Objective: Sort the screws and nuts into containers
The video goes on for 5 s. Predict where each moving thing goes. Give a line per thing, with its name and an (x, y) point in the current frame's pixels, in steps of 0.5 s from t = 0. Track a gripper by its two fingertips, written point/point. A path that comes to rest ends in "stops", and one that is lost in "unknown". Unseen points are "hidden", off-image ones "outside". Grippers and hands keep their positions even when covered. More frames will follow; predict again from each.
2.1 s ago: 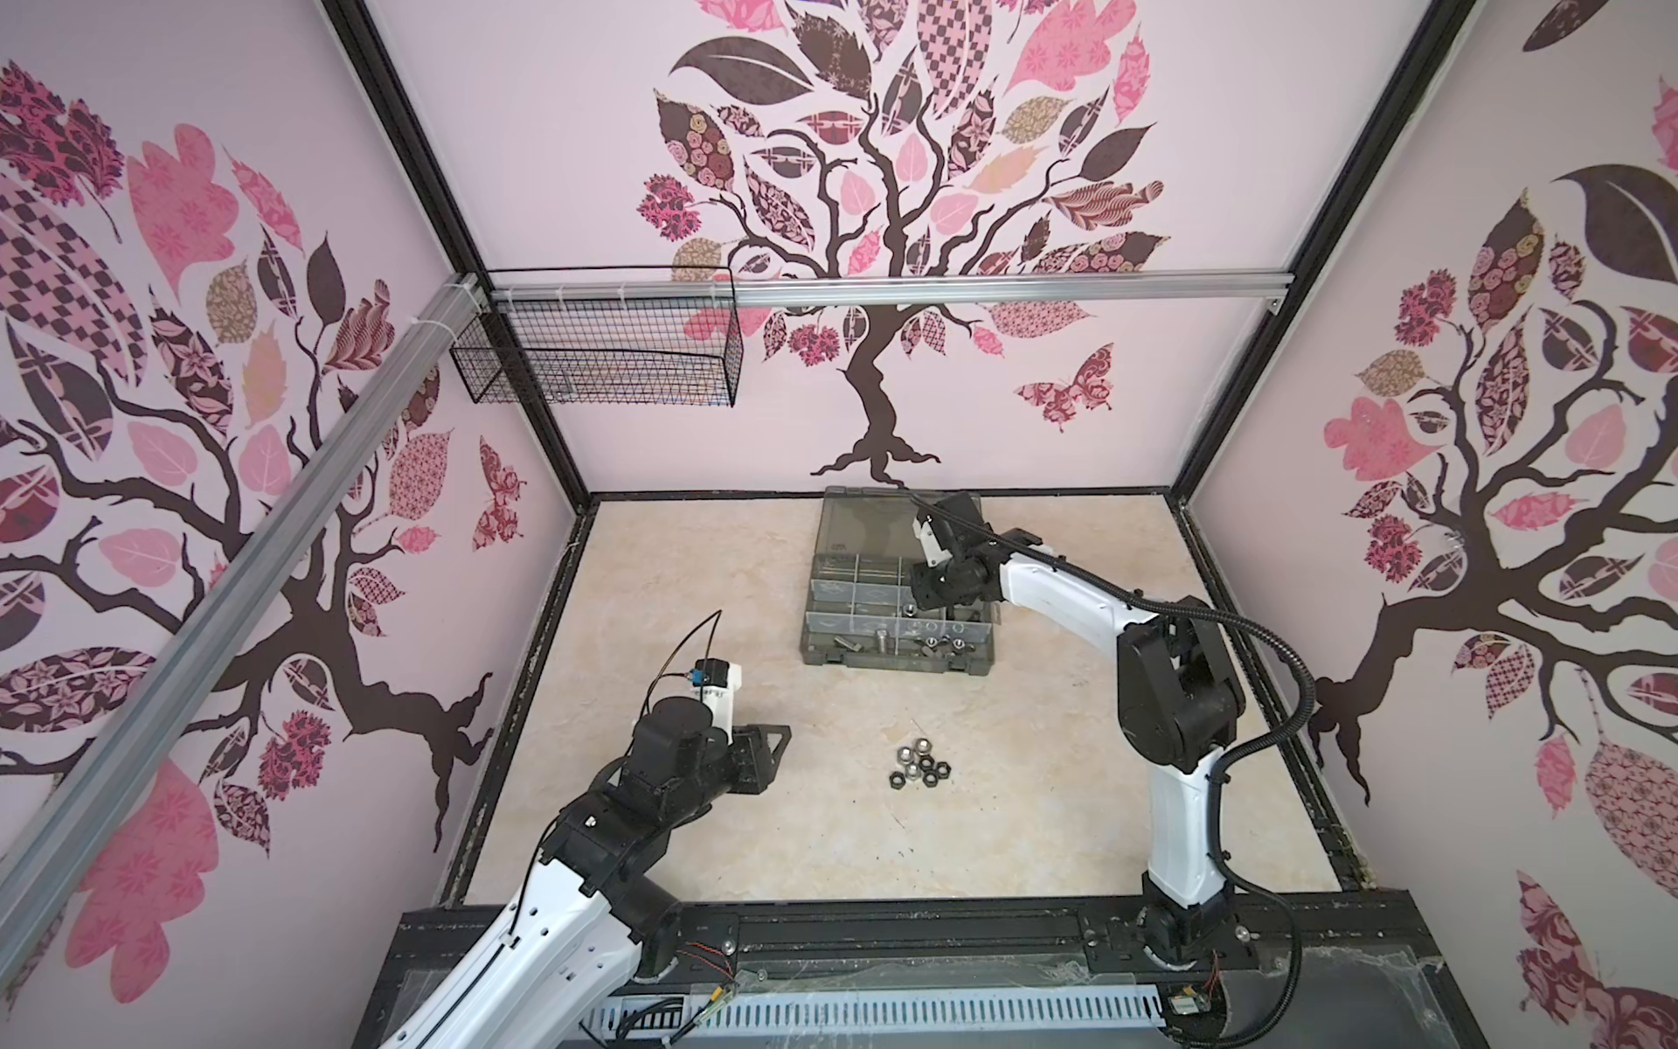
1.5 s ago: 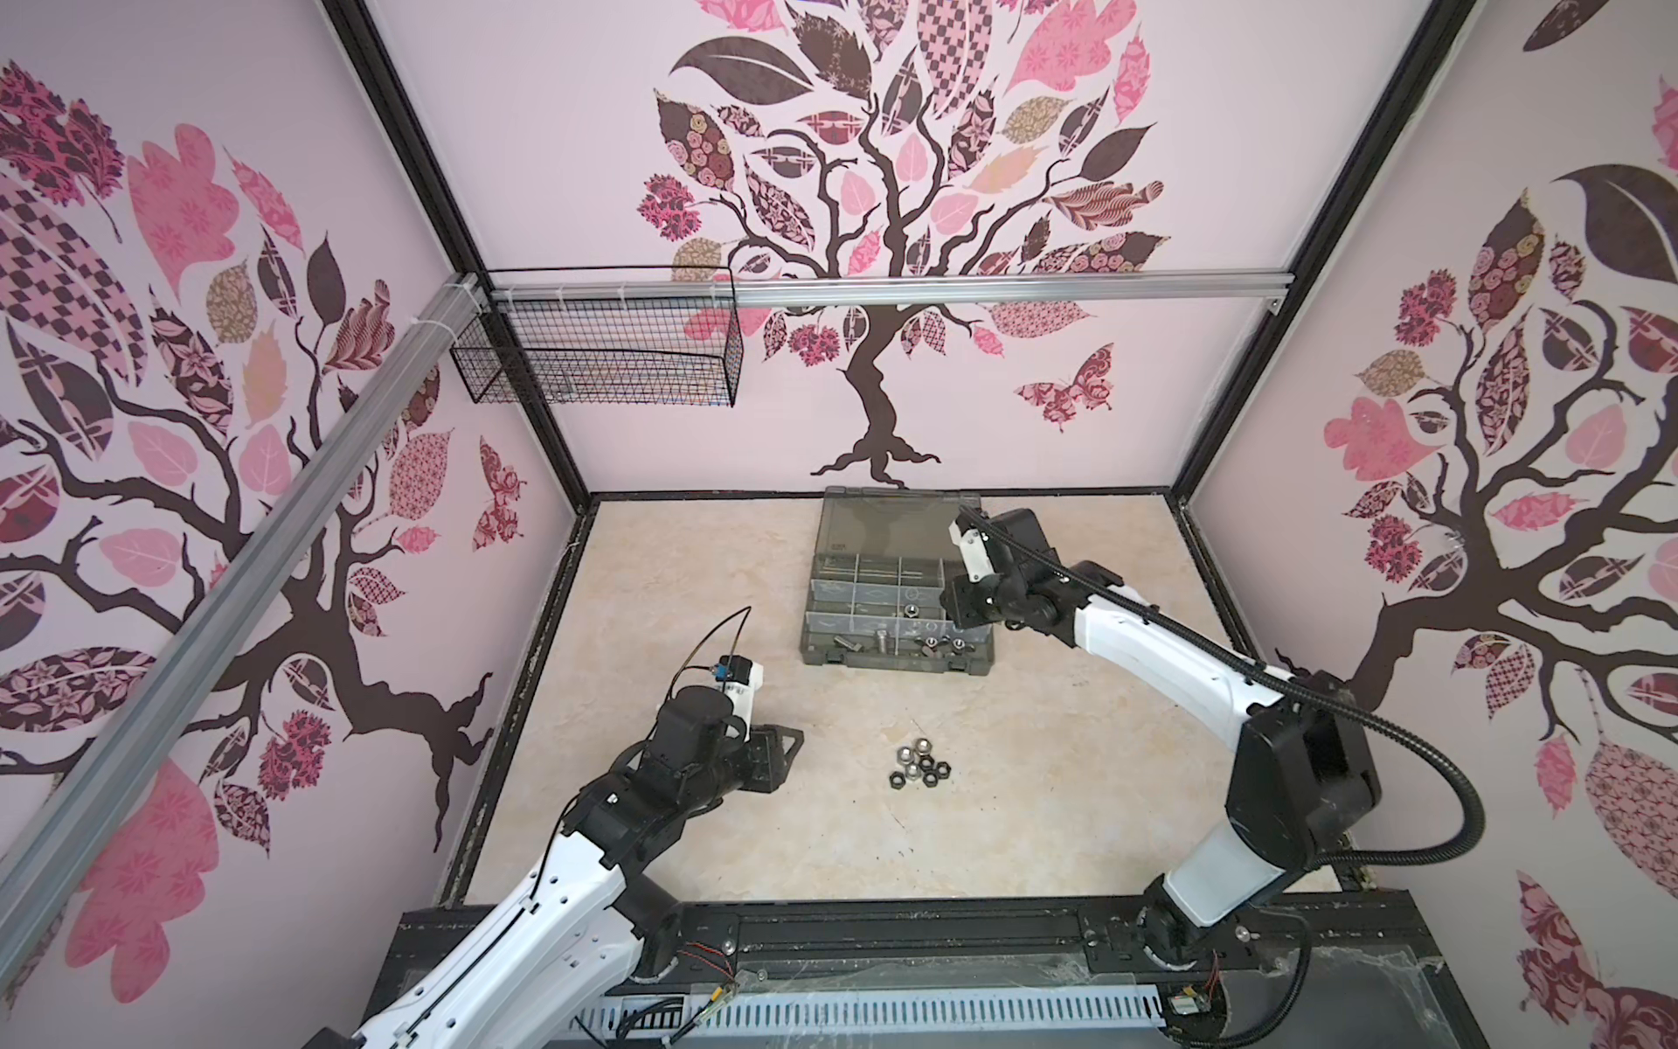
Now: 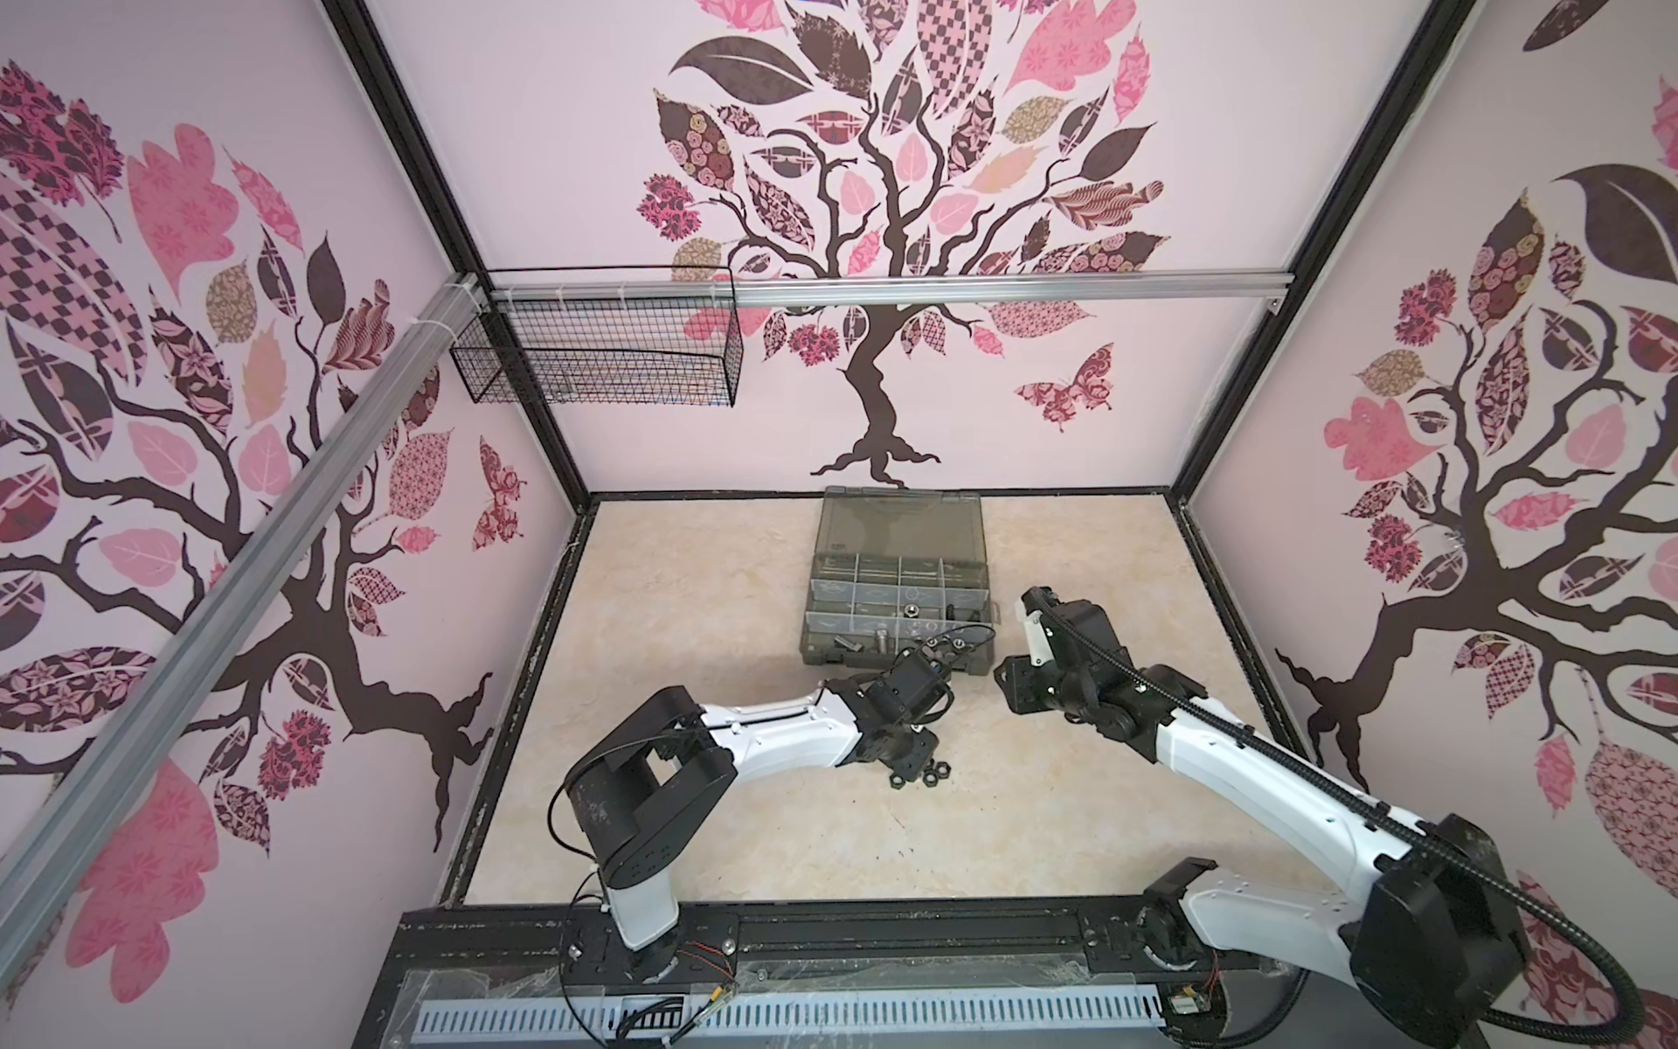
robot's left gripper: (902, 739)/(923, 754) (891, 740)/(912, 755) (870, 746)/(891, 760) (880, 745)/(898, 758) (879, 736)/(892, 744) (914, 588)/(927, 593) (912, 596)/(927, 601) (911, 583)/(932, 590) (844, 619)/(869, 625) (784, 693)/(811, 696) (771, 710)/(799, 713)
robot's right gripper: (995, 674)/(1018, 672) (995, 674)/(1018, 672) (995, 674)/(1018, 672) (996, 675)/(1019, 673) (996, 675)/(1019, 672) (996, 676)/(1019, 674) (995, 683)/(1018, 681) (995, 685)/(1018, 682) (990, 695)/(1012, 692) (934, 721)/(955, 714) (914, 747)/(936, 739)

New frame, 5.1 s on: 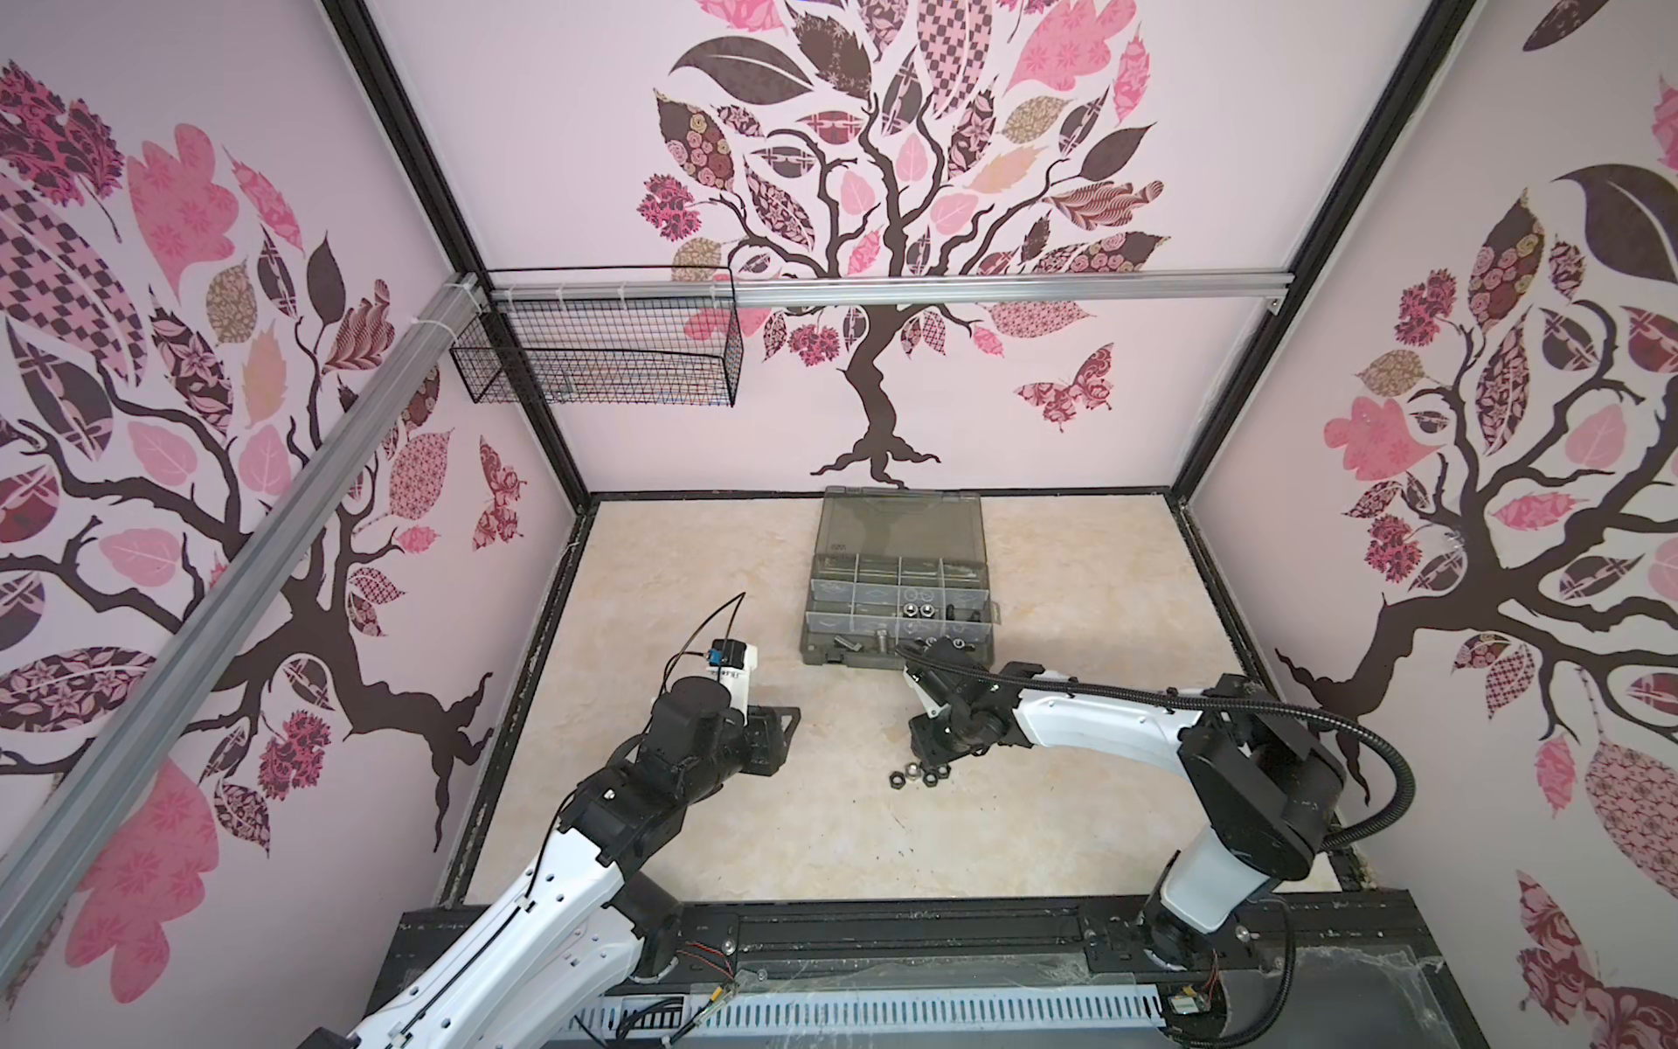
robot's left gripper: (772, 713)/(799, 715) (773, 718)/(800, 720) (773, 718)/(800, 720) (775, 721)/(802, 722) (778, 722)/(804, 724) (781, 724)/(807, 726) (781, 724)/(806, 725) (786, 726)/(811, 728) (818, 742)/(843, 749) (883, 753)/(905, 770) (903, 758)/(922, 778)
robot's right gripper: (914, 750)/(937, 742) (903, 754)/(924, 745) (904, 758)/(923, 748) (902, 754)/(915, 746) (891, 705)/(904, 698) (904, 624)/(918, 618) (909, 599)/(922, 595) (913, 603)/(935, 597) (947, 620)/(972, 614) (998, 694)/(1026, 692) (1011, 696)/(1040, 696)

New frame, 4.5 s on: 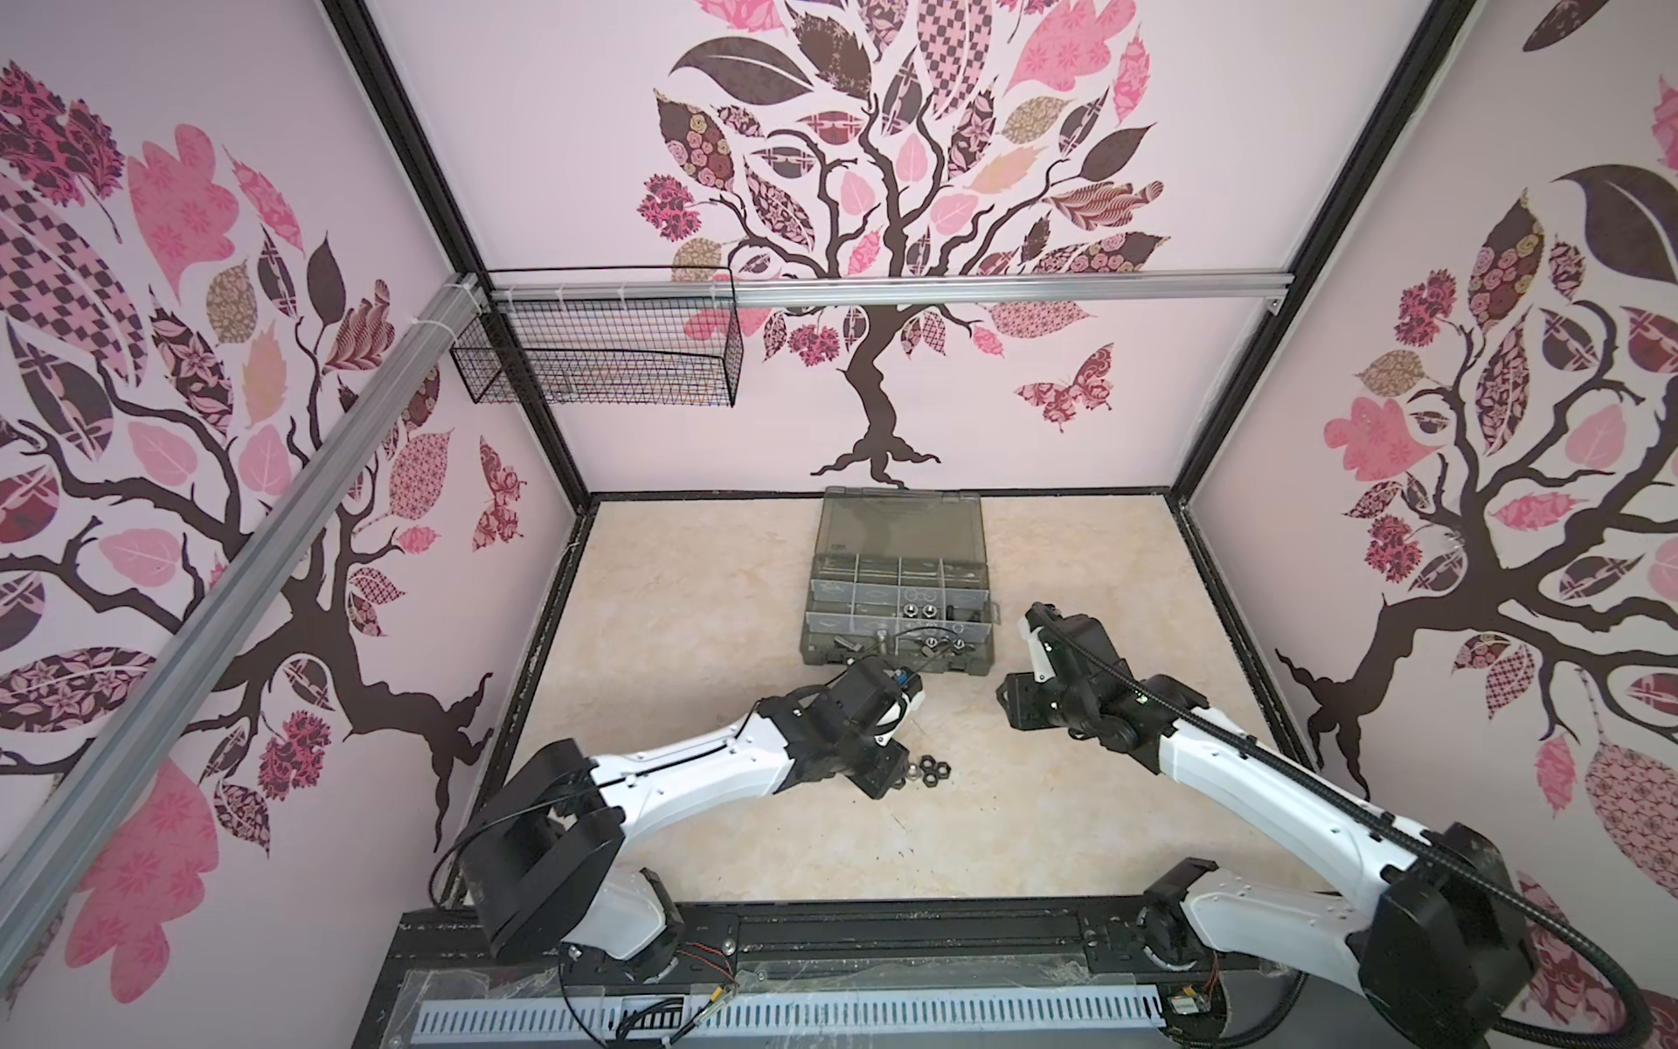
silver hex nut: (912, 768) hidden hidden hidden hidden hidden hidden hidden (907, 608) stops
robot's left gripper: (883, 753)/(905, 770) (903, 758)/(922, 778) (905, 757)/(921, 776) (906, 760)/(917, 774) (911, 715)/(920, 724) (918, 593)/(928, 598) (910, 589)/(929, 598) (900, 591)/(923, 601) (830, 610)/(865, 620) (782, 673)/(820, 679) (777, 690)/(813, 694)
robot's right gripper: (998, 694)/(1026, 692) (1011, 696)/(1040, 696) (1011, 696)/(1041, 695) (1011, 697)/(1042, 697) (1014, 695)/(1043, 695) (1014, 695)/(1044, 695) (1014, 700)/(1043, 698) (1013, 700)/(1043, 698) (1007, 707)/(1036, 704) (961, 722)/(987, 714) (922, 756)/(946, 743)

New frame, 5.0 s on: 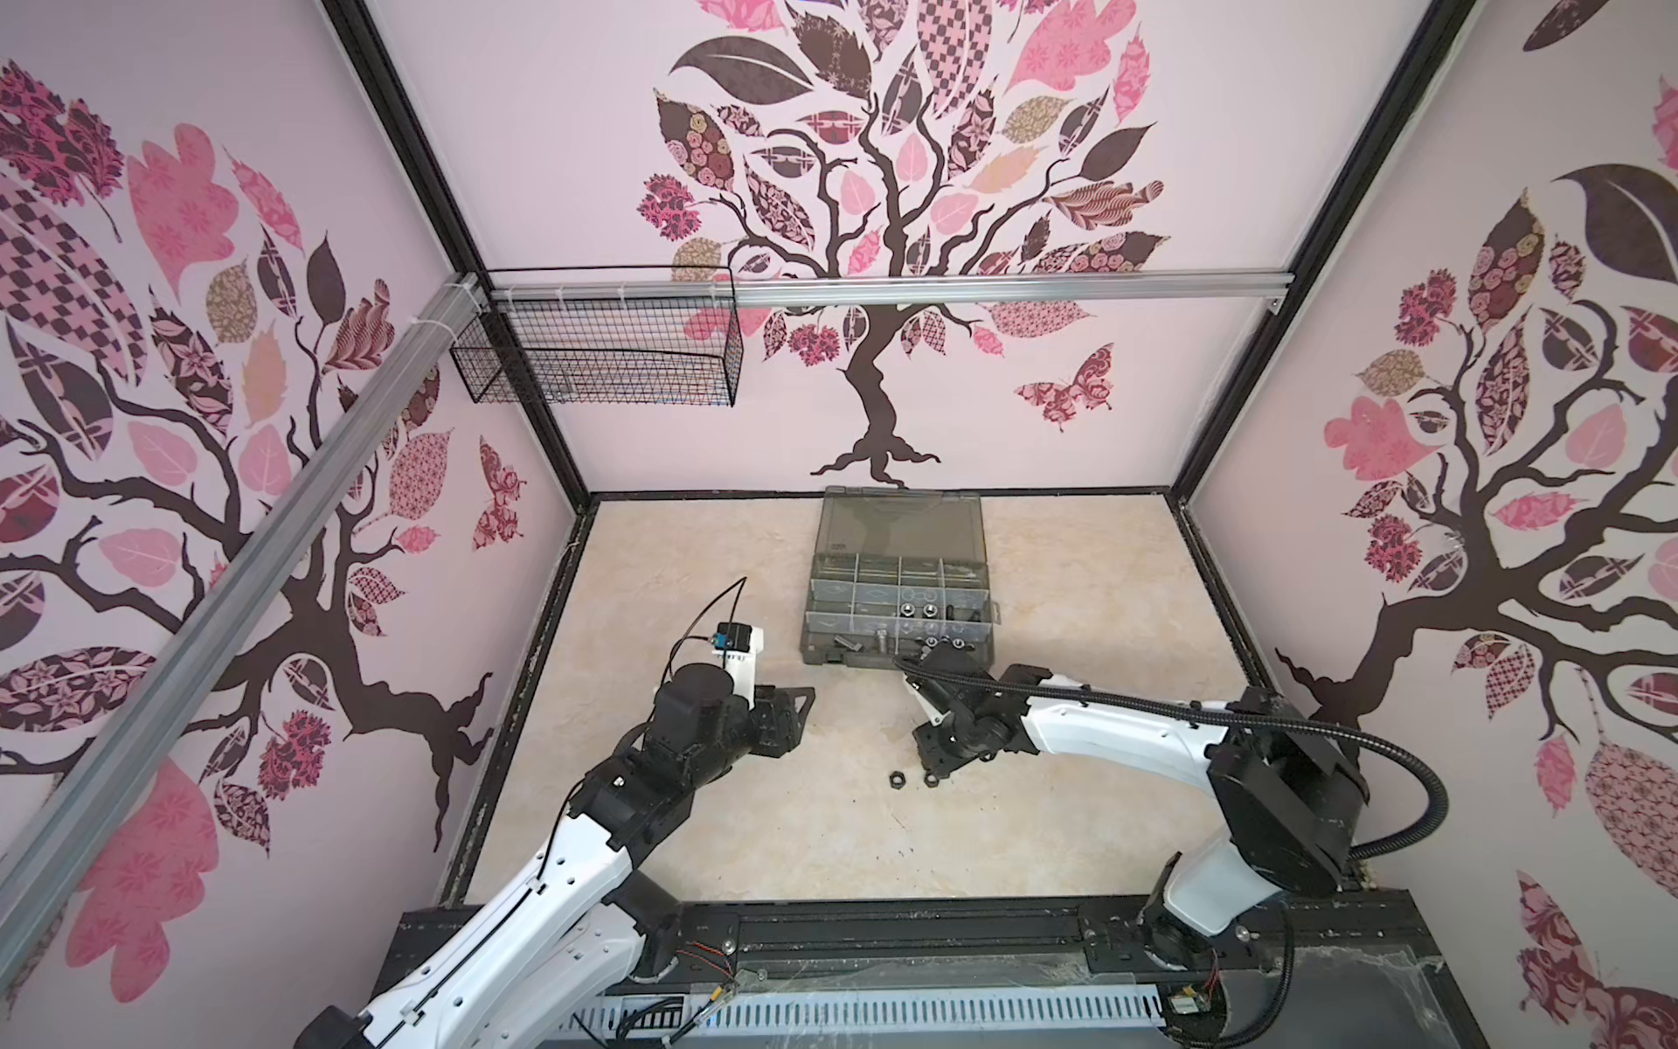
robot's left gripper: (777, 690)/(813, 694) (779, 701)/(815, 704) (780, 703)/(816, 706) (781, 703)/(816, 706) (782, 708)/(816, 711) (781, 710)/(816, 713) (780, 722)/(814, 726) (809, 752)/(843, 764) (876, 764)/(903, 786) (885, 770)/(907, 793) (892, 770)/(903, 782)
robot's right gripper: (922, 756)/(946, 744) (916, 767)/(937, 754) (921, 768)/(934, 760) (889, 686)/(901, 680) (866, 569)/(877, 565) (866, 590)/(883, 584) (881, 606)/(901, 599) (966, 691)/(989, 684) (988, 704)/(1012, 700) stops

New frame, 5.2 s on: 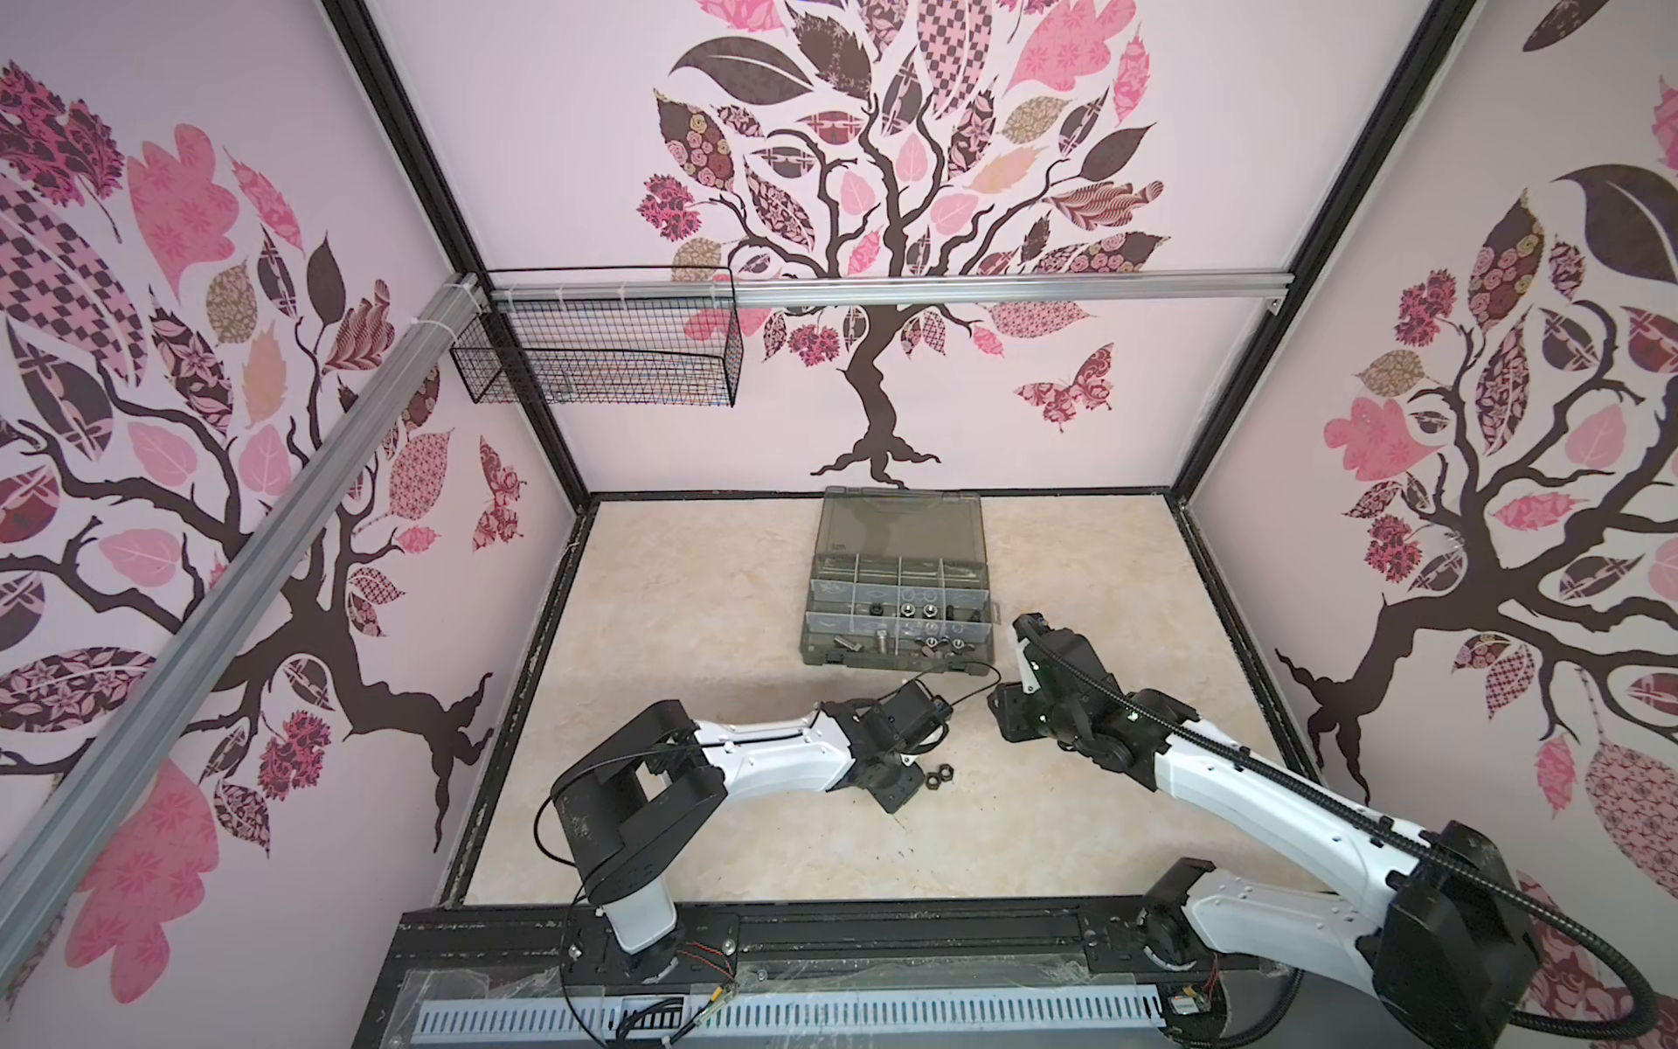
robot's left gripper: (893, 770)/(902, 780) (891, 643)/(901, 650) (873, 590)/(883, 594) (873, 587)/(896, 597) (851, 594)/(879, 604) (809, 649)/(842, 658) (795, 682)/(827, 688) (792, 690)/(824, 695) stops
robot's right gripper: (989, 700)/(1014, 697) (990, 701)/(1015, 697) (991, 700)/(1016, 697) (989, 703)/(1015, 699) (988, 702)/(1013, 698) (980, 711)/(1005, 706) (965, 731)/(989, 725) (953, 766)/(975, 756) (947, 788)/(969, 776) (942, 790)/(963, 777) (937, 780)/(952, 770)

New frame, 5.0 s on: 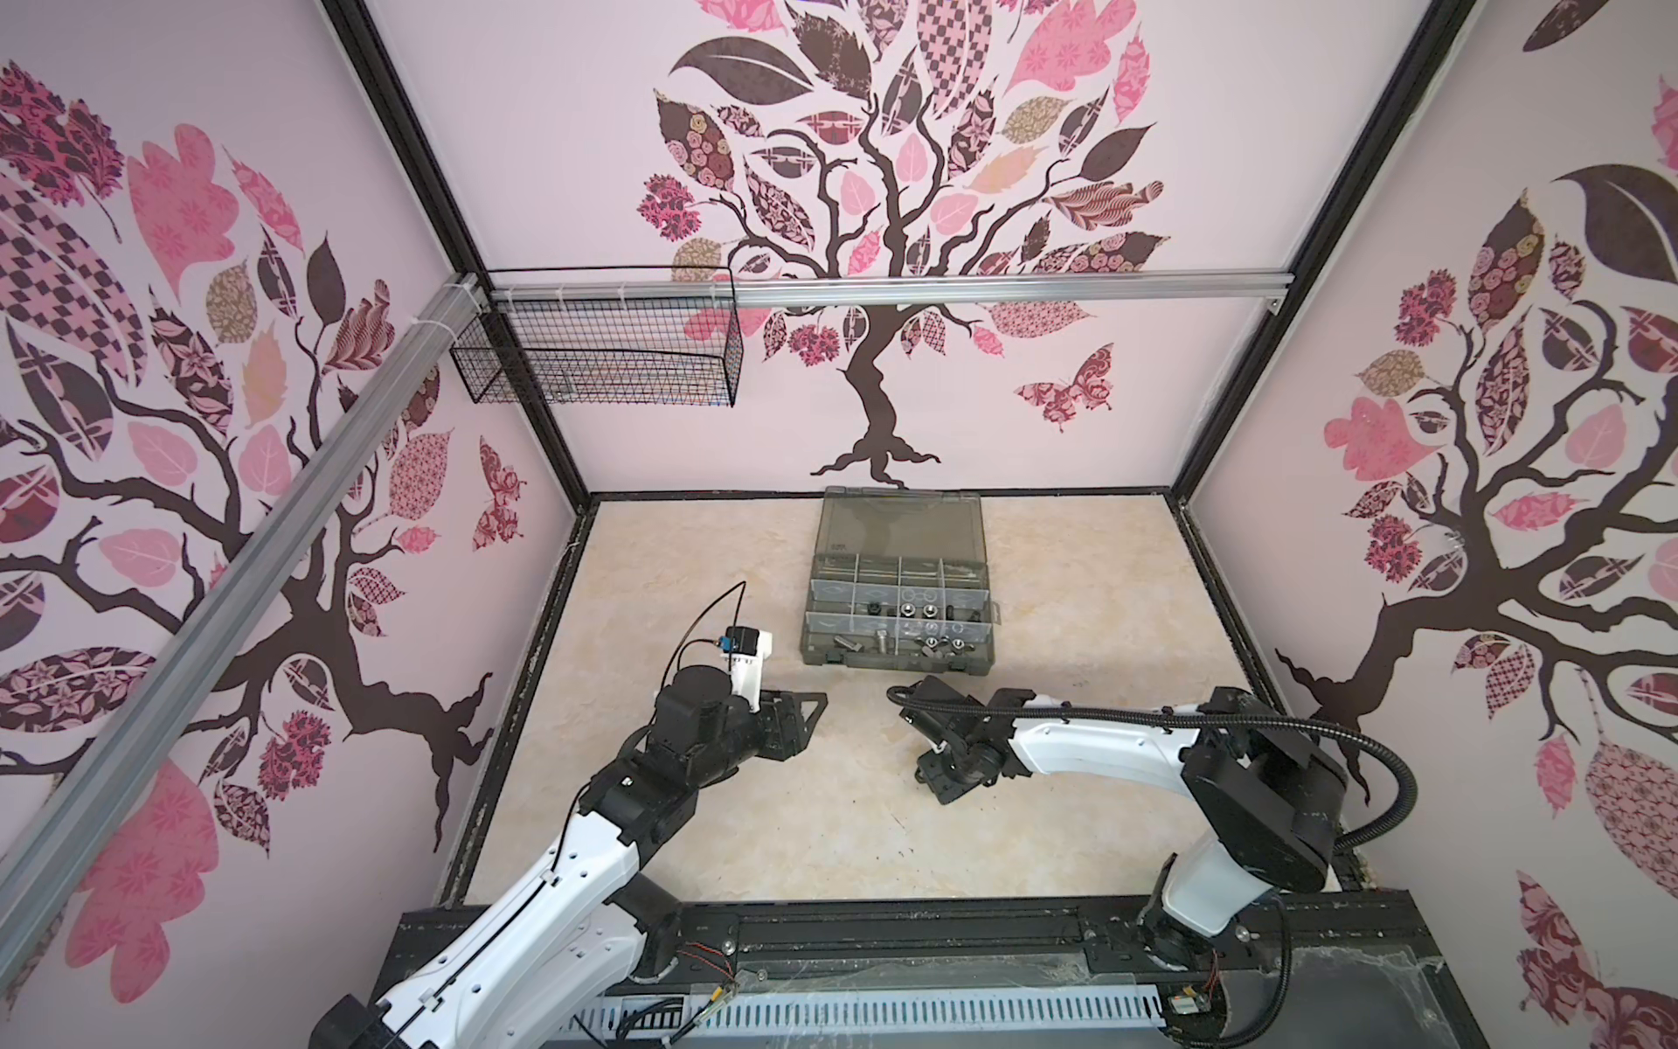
robot's left gripper: (795, 697)/(826, 700) (793, 699)/(825, 702) (792, 703)/(824, 705) (793, 702)/(825, 704) (796, 703)/(828, 705) (815, 722)/(847, 727) (860, 735)/(889, 749) (894, 764)/(918, 782) (912, 765)/(934, 783) (921, 767)/(933, 778) (913, 750)/(923, 758)
robot's right gripper: (937, 780)/(952, 770) (937, 772)/(948, 765) (871, 584)/(883, 578) (868, 589)/(880, 583) (869, 599)/(888, 589) (897, 579)/(922, 570) (985, 684)/(1011, 677) (1000, 702)/(1028, 698) stops

